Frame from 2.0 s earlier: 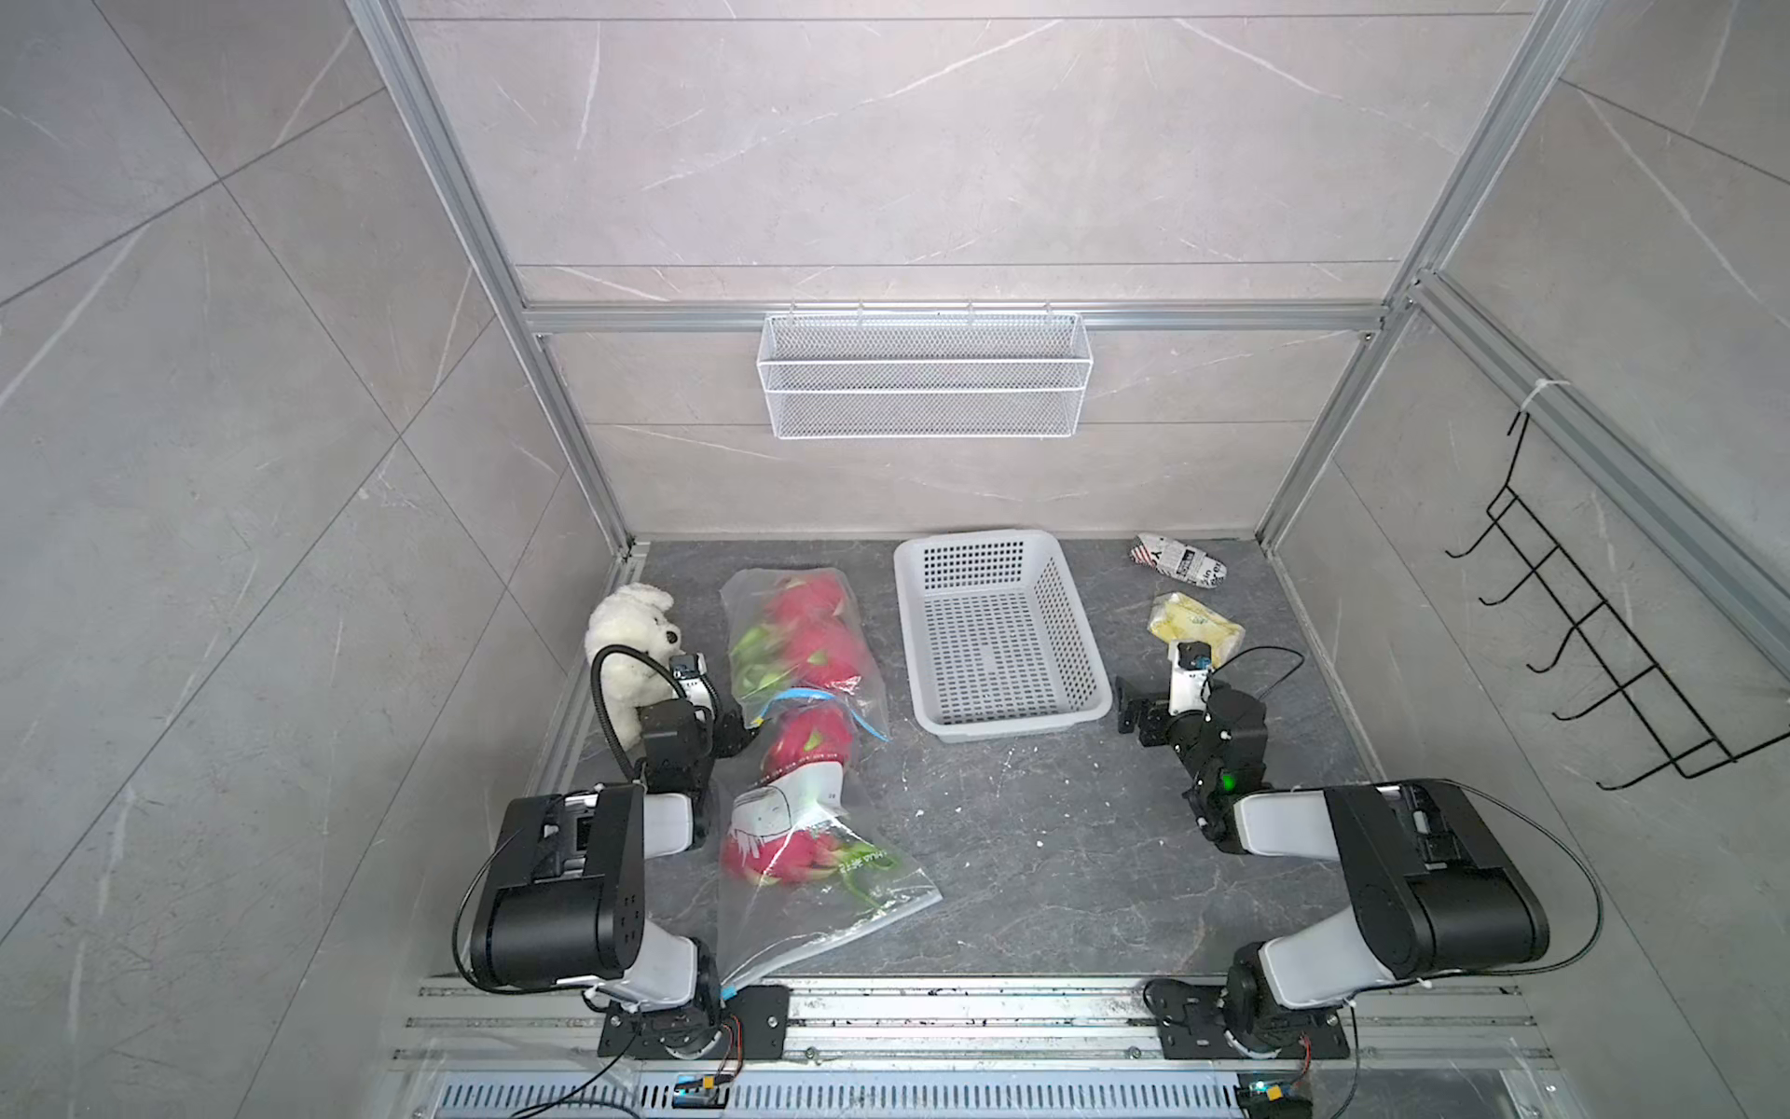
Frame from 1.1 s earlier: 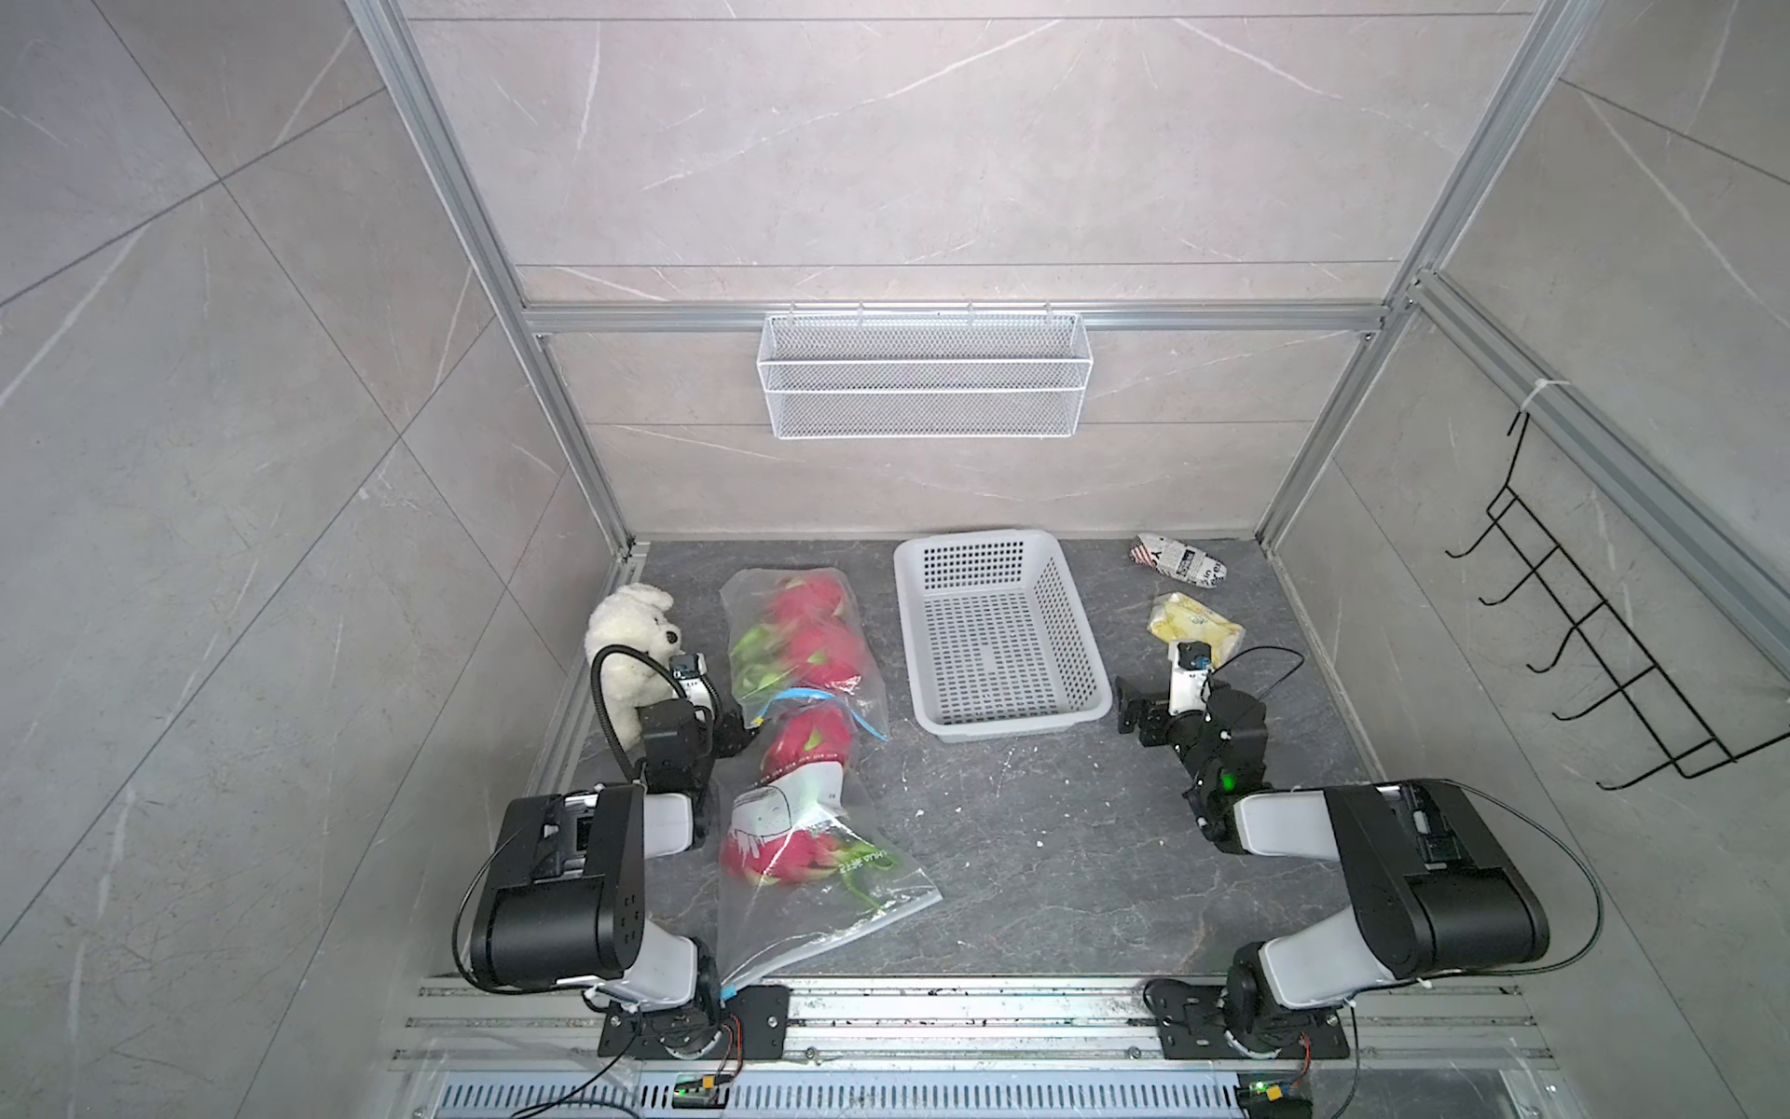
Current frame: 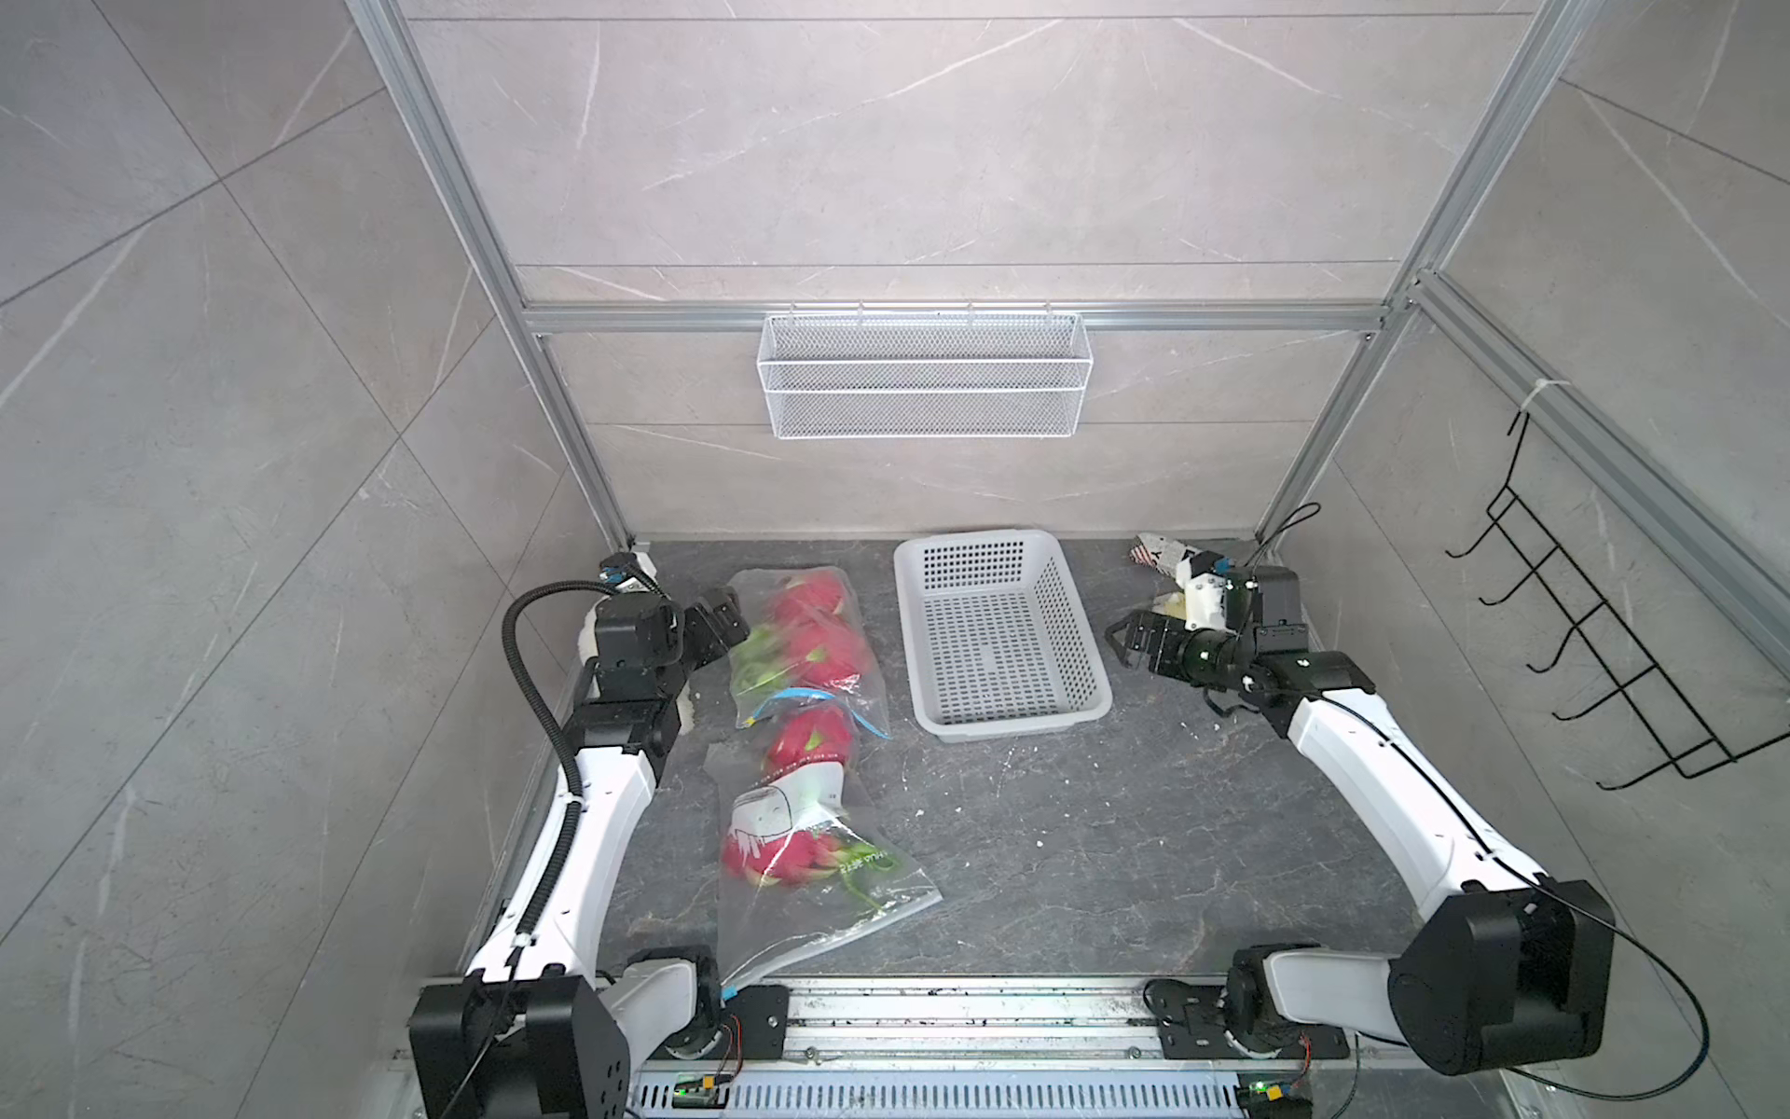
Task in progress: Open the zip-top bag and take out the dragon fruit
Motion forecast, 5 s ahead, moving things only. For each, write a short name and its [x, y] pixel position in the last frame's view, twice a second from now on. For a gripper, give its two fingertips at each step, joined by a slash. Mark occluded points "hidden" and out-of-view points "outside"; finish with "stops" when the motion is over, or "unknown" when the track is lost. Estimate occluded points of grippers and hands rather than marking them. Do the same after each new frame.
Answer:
robot's left gripper: [670, 626]/[732, 594] [721, 659]/[780, 635] [727, 713]/[764, 685] [726, 691]/[741, 675] [750, 667]/[751, 666] [772, 588]/[773, 588] [817, 598]/[817, 597] stops
robot's right gripper: [1108, 633]/[1166, 648] [1003, 750]/[1056, 736] [945, 731]/[1005, 715] [939, 672]/[1003, 656] [944, 672]/[998, 649] [895, 664]/[938, 622] [842, 645]/[874, 603] [819, 657]/[842, 618] [815, 647]/[832, 621] stops

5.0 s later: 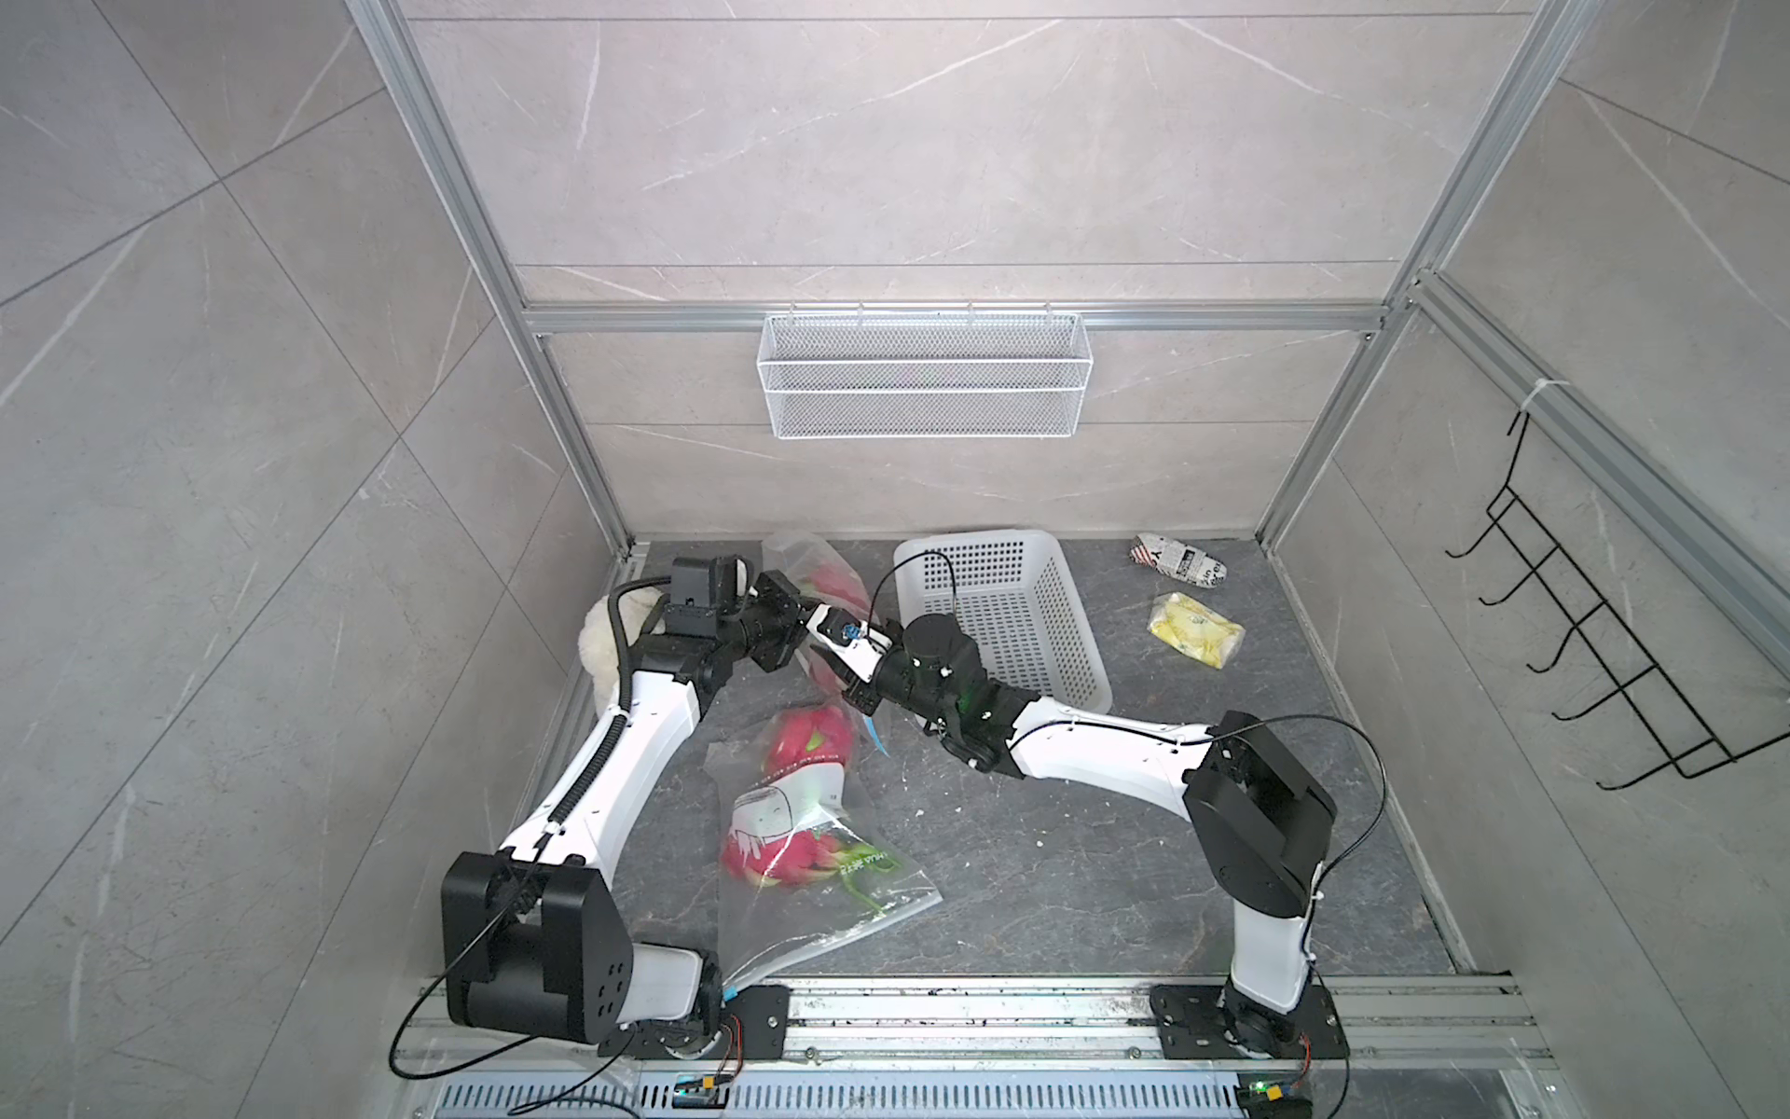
blue-zip bag of dragon fruit: [828, 629] [828, 629] [828, 629] [833, 629] [843, 632] [855, 637] [864, 640] [862, 638] [860, 636] [855, 632] [847, 624]
robot's left gripper: [822, 606]/[822, 605] [822, 606]/[822, 605] [822, 606]/[822, 605] [806, 626]/[831, 575] [793, 616]/[817, 562] [853, 630]/[872, 569] [884, 672]/[903, 619] [899, 645]/[899, 644] [882, 626]/[882, 625] [865, 617]/[866, 616] [855, 603]/[855, 602]
robot's right gripper: [813, 646]/[823, 630] [814, 640]/[819, 631] [813, 635]/[818, 628] [817, 638]/[820, 634] [862, 628]/[864, 624] [910, 655]/[913, 651] [907, 659]/[910, 655] [906, 664]/[909, 660] [899, 646]/[902, 642] [888, 637]/[891, 633] [877, 618]/[880, 614]

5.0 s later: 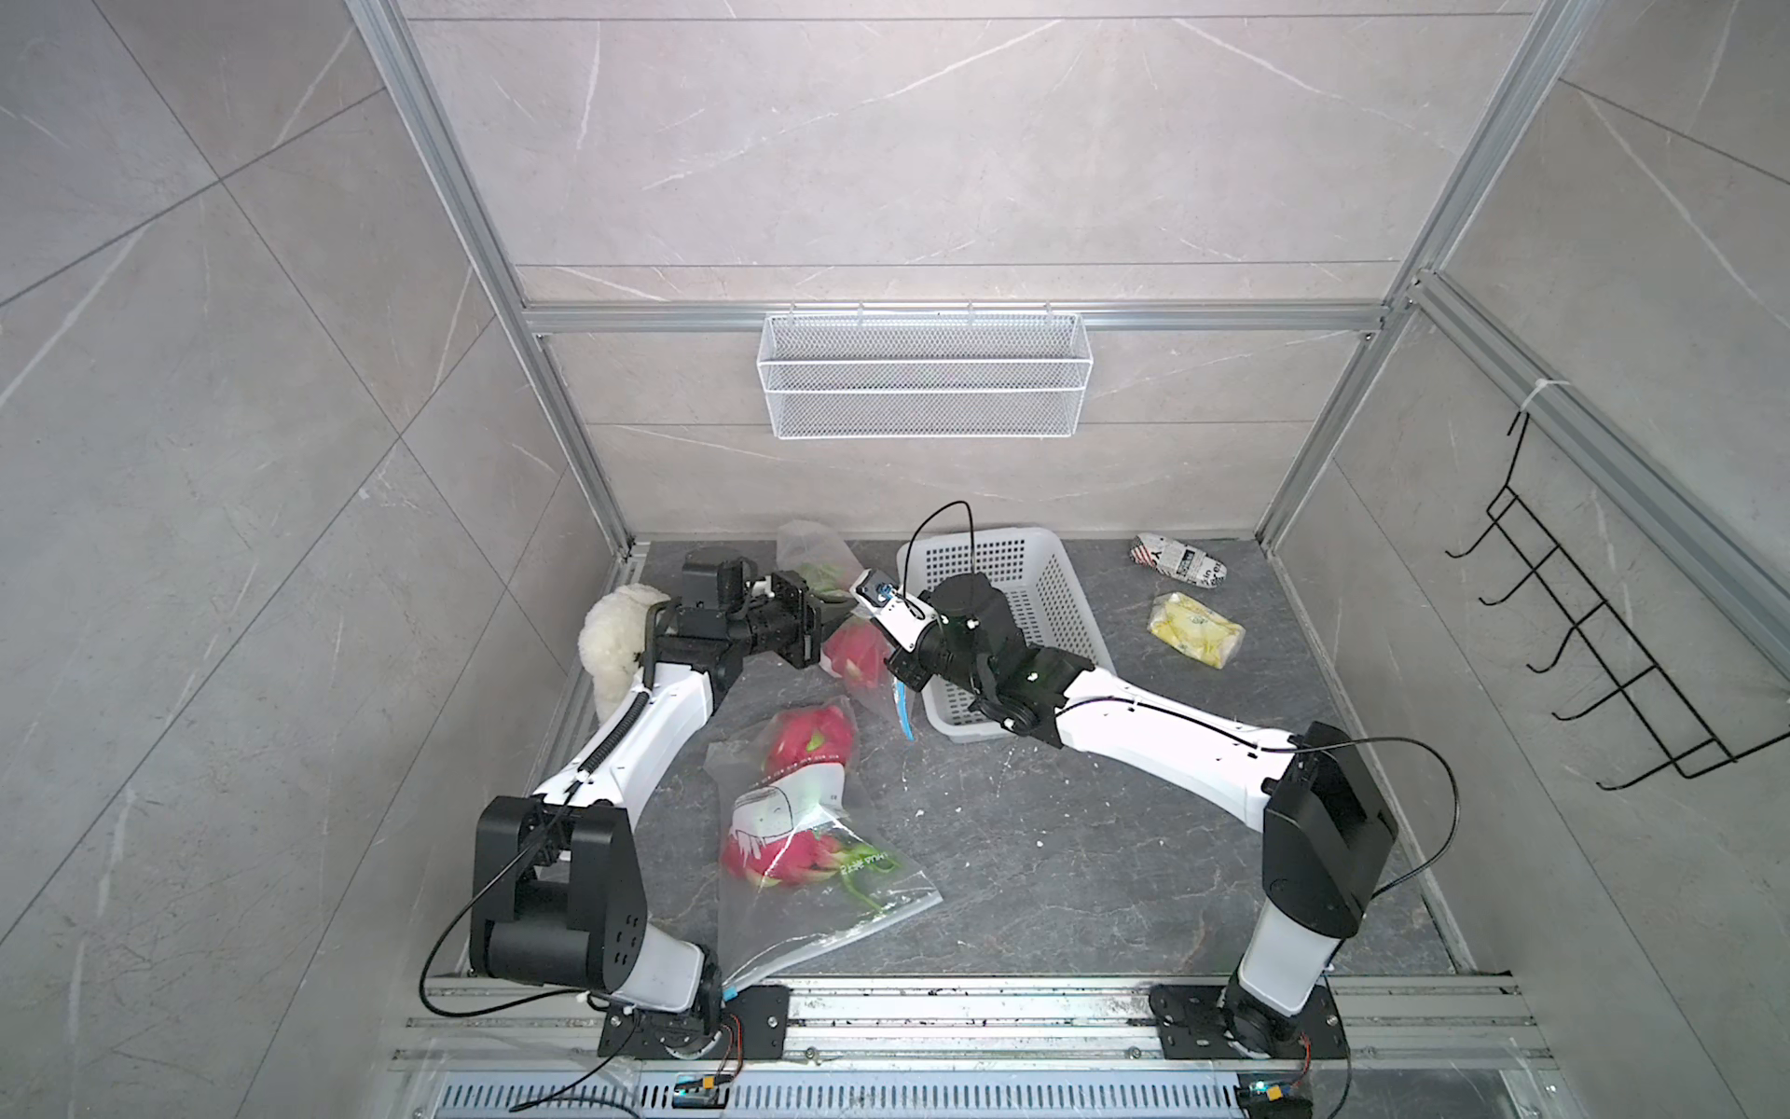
robot's left gripper: [855, 603]/[855, 602] [850, 624]/[851, 583] [868, 641]/[871, 604] [868, 629]/[869, 620] [869, 621]/[869, 620] [872, 615]/[872, 614] [874, 610]/[874, 609] [860, 603]/[860, 602] [856, 600]/[856, 598] [827, 552]/[827, 551] [842, 586]/[841, 585]
robot's right gripper: [877, 618]/[880, 614] [887, 621]/[890, 616] [883, 628]/[886, 622] [879, 637]/[882, 631] [880, 636]/[882, 630] [886, 625]/[890, 618] [888, 623]/[892, 616] [888, 628]/[893, 620] [892, 641]/[897, 634] [917, 701]/[922, 695] [892, 654]/[907, 637]

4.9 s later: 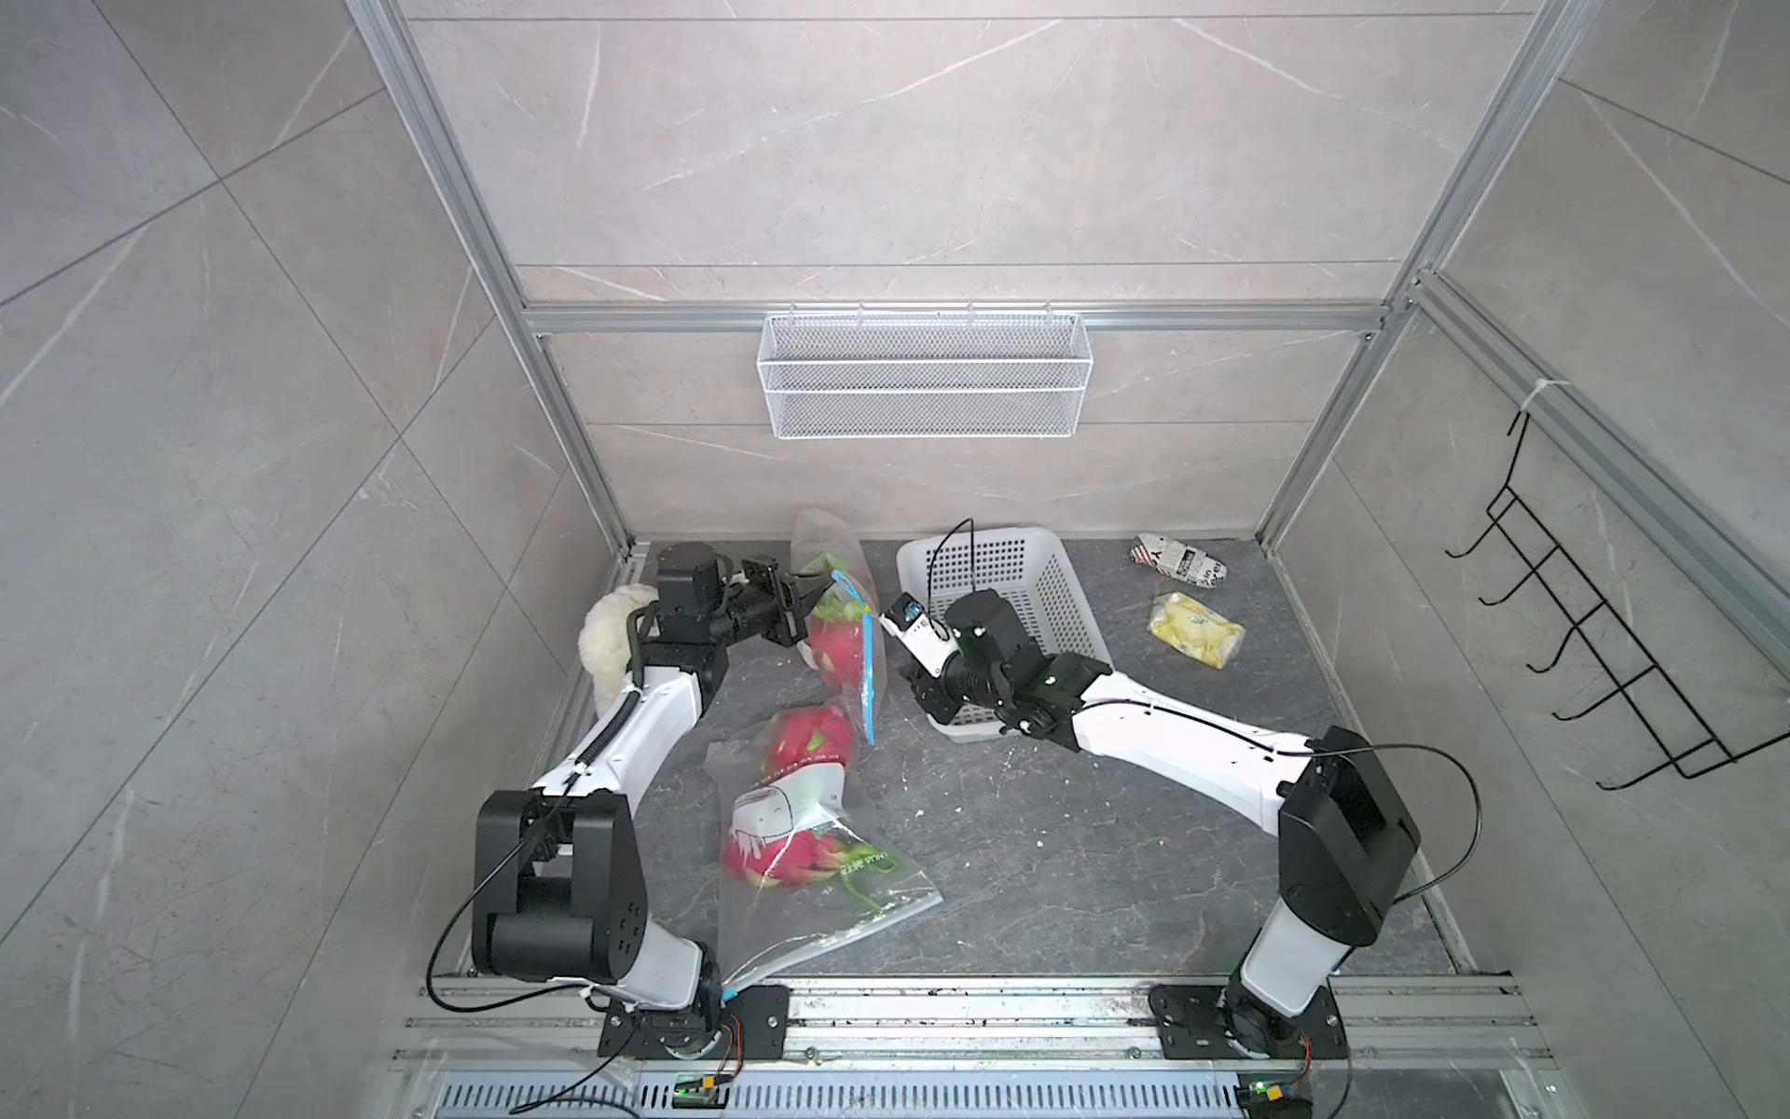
robot's right gripper: [902, 671]/[913, 658] [874, 639]/[890, 621] [871, 636]/[886, 621] [874, 631]/[884, 620] [863, 639]/[877, 627] [867, 633]/[875, 626] [868, 633]/[881, 622] [866, 627]/[876, 618] stops

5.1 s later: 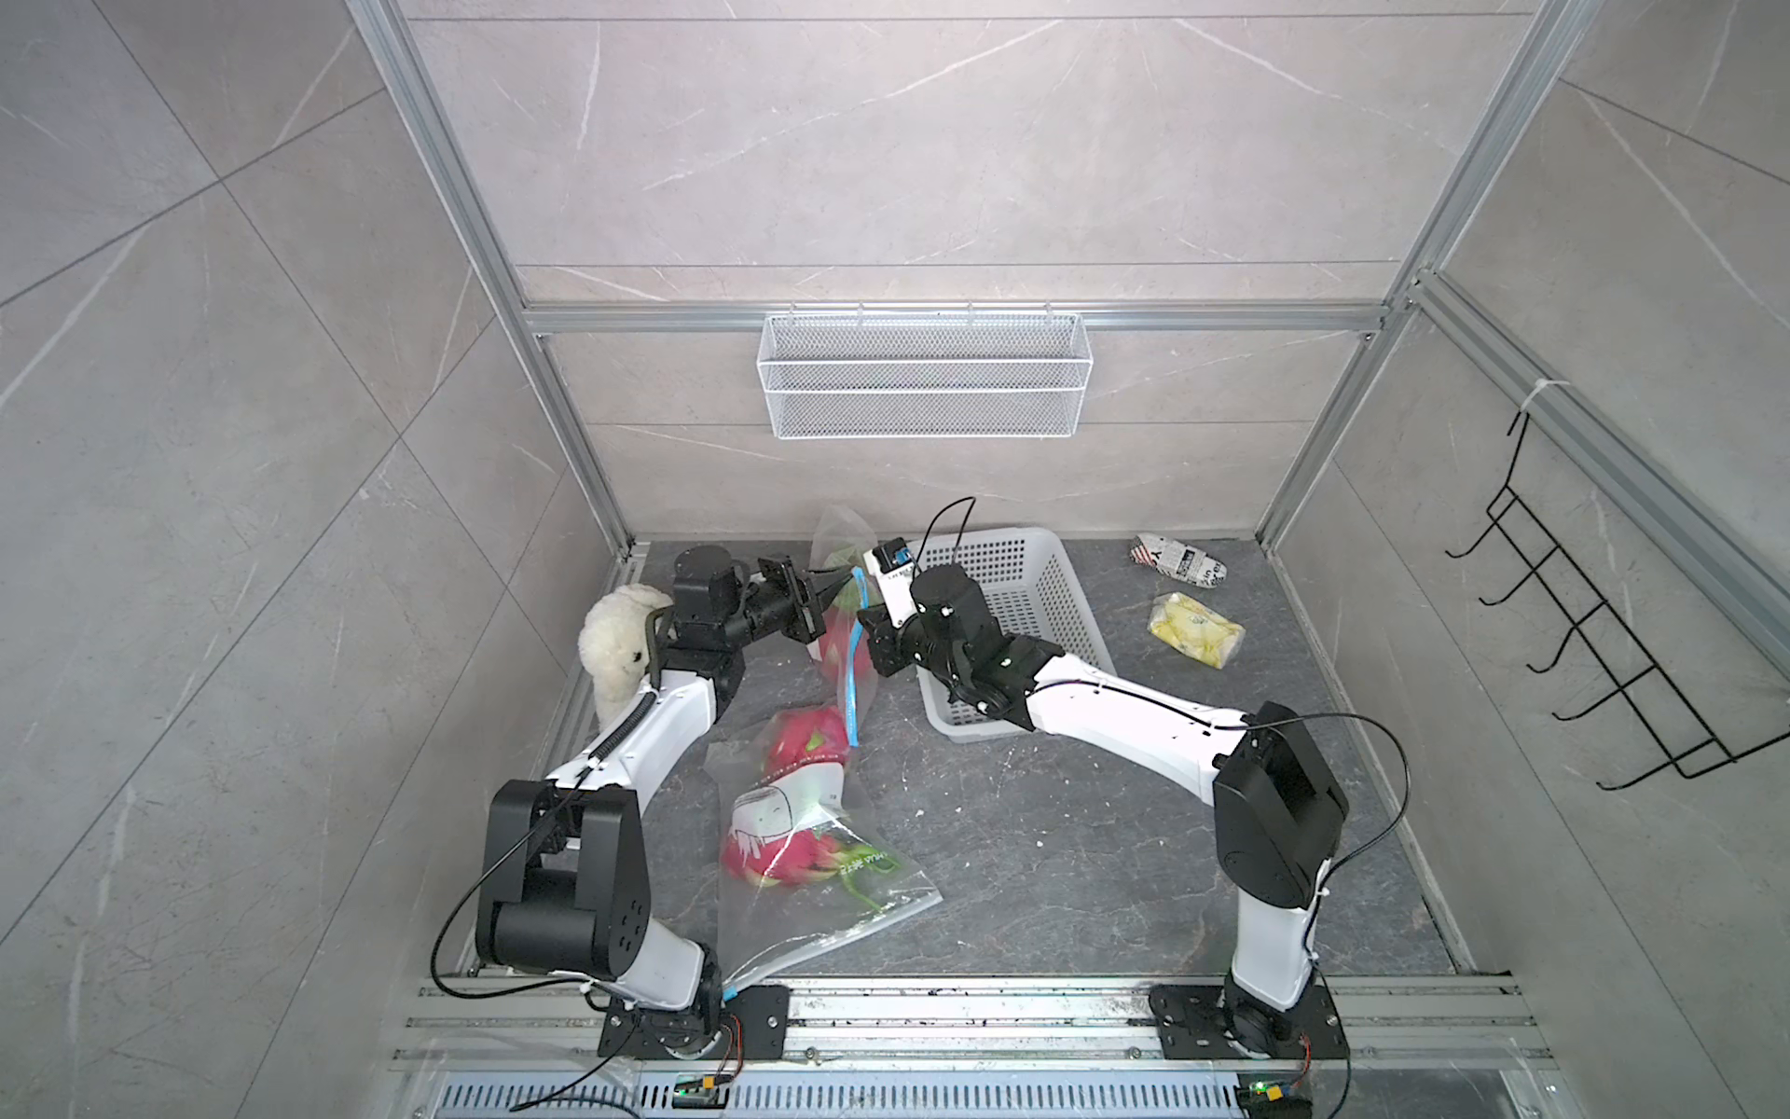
blue-zip bag of dragon fruit: [847, 624] [859, 621] [875, 655] [880, 665] [885, 669] [887, 670] [887, 674] [878, 680] [876, 681] [873, 682] [868, 644]
robot's left gripper: [849, 567]/[849, 566] [851, 569]/[851, 568] [830, 567]/[842, 526] [841, 605]/[876, 617] [847, 601]/[880, 645] [889, 612]/[899, 633] [896, 613]/[896, 614] [888, 610]/[889, 611] [884, 609]/[885, 610] [880, 614]/[880, 615] [863, 585]/[864, 585]
robot's right gripper: [861, 617]/[865, 614] [893, 592]/[897, 589] [909, 607]/[913, 603] [922, 627]/[924, 623] [922, 635]/[924, 631] [920, 629]/[921, 624] [911, 639]/[915, 633] [906, 649]/[910, 646] [905, 655]/[910, 652] [903, 667]/[909, 664] [913, 719]/[918, 717]

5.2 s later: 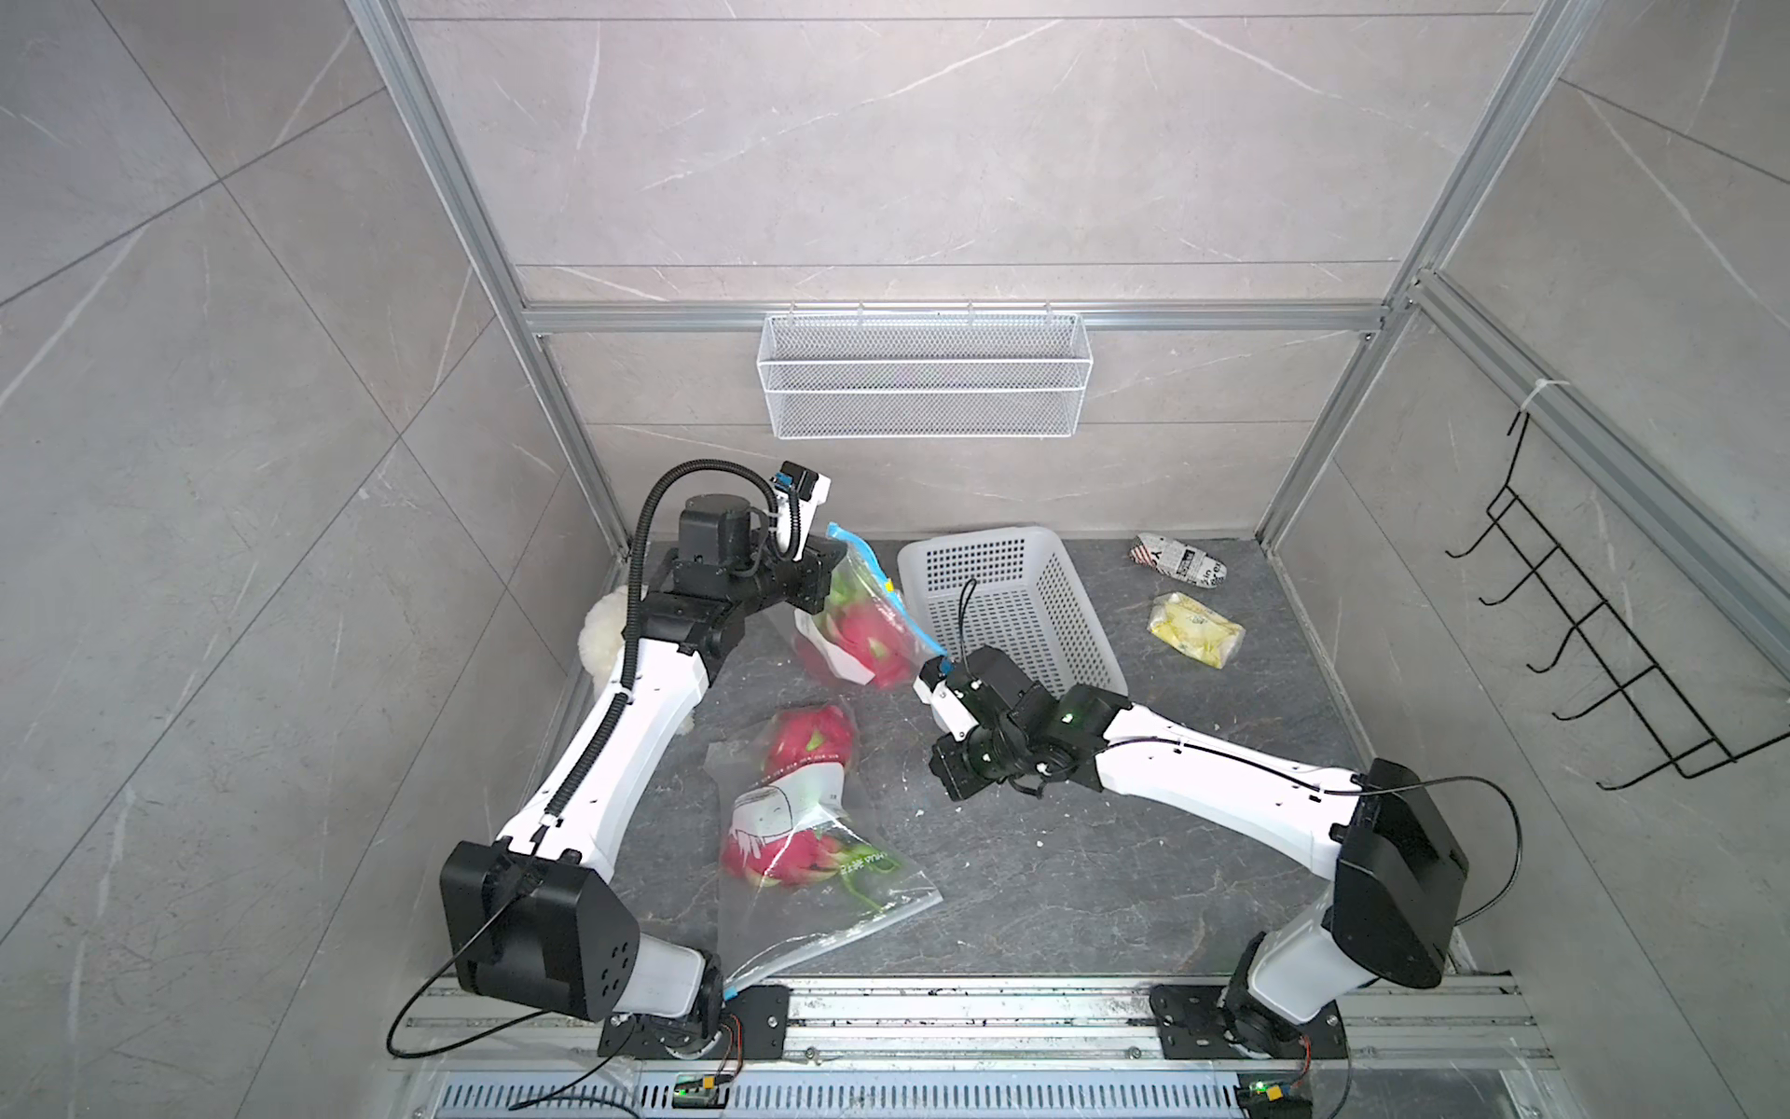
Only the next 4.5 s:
blue-zip bag of dragon fruit: [864, 618] [864, 629] [868, 636] [873, 641] [873, 643] [871, 643] [870, 656] [870, 674] stops
robot's left gripper: [845, 549]/[846, 549] [851, 576]/[852, 576] [851, 587]/[852, 588] [858, 593]/[859, 593] [857, 594]/[858, 595] [850, 589]/[851, 590] [847, 590]/[848, 590] [852, 605]/[853, 605] stops
robot's right gripper: [932, 767]/[937, 764] [939, 717]/[950, 709] [925, 634]/[941, 615] [901, 617]/[912, 598] [892, 618]/[898, 604] [896, 612]/[899, 607] [898, 634]/[900, 629] [897, 661]/[901, 657] [896, 677]/[900, 674] [895, 684]/[900, 681]

